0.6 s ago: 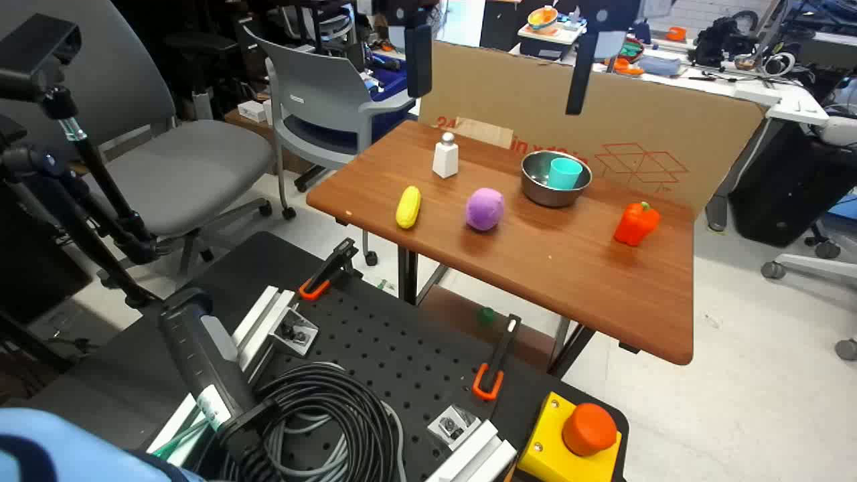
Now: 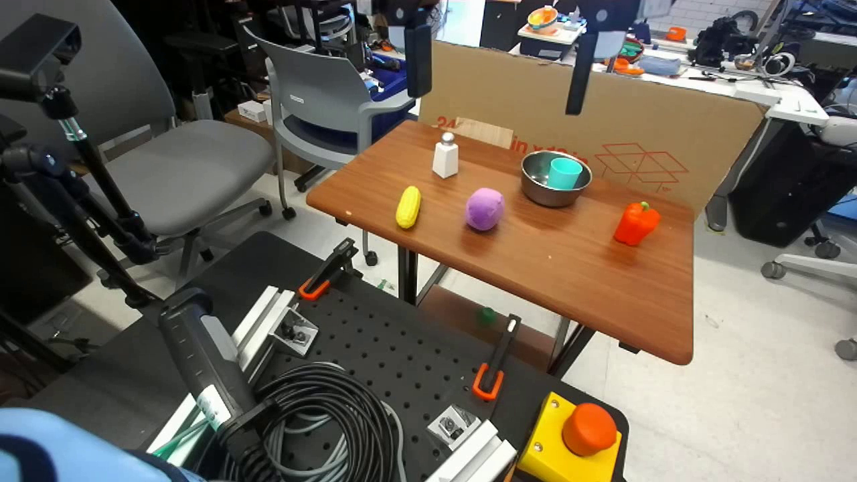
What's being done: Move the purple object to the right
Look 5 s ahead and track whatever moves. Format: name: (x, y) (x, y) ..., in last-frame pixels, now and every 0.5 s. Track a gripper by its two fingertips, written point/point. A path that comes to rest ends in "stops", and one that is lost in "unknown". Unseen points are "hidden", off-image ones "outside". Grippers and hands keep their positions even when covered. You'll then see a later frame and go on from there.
purple plush ball: (483, 209) (483, 209) (483, 209) (483, 209) (482, 208) (497, 203) (594, 200) (712, 256) (725, 287) (691, 297) (651, 281)
gripper: (574, 109)/(431, 96) (565, 144)/(458, 127) (547, 191)/(478, 167) (525, 207)/(473, 180) (507, 217)/(463, 194) (489, 211)/(470, 202) (600, 205)/(583, 201) (731, 272)/(706, 263) (741, 300)/(718, 290) (691, 313)/(674, 302) (655, 292)/(633, 275)

